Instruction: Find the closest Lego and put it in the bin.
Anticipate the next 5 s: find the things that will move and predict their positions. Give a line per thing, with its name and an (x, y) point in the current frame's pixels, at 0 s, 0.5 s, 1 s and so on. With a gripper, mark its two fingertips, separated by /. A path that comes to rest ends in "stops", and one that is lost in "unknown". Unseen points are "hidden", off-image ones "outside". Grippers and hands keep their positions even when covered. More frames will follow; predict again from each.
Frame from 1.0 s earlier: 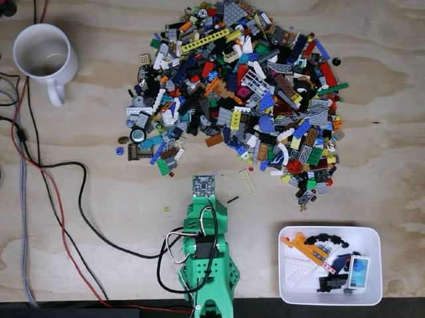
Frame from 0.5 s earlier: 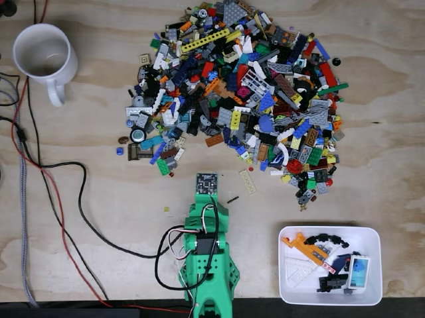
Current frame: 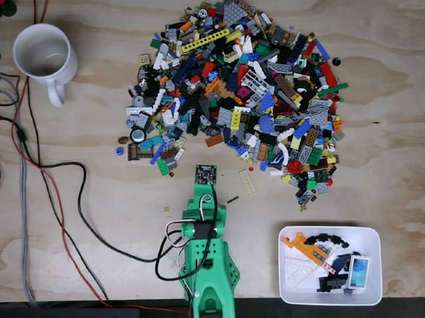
gripper: (206, 204)/(206, 205) (208, 180)/(207, 183) (217, 180)/(215, 184) (217, 177)/(215, 182) (217, 178)/(216, 180) (222, 169)/(221, 171) (279, 171)/(277, 173) (321, 216)/(318, 218) (334, 258)/(323, 260) (279, 184)/(279, 184) (205, 203)/(205, 203)

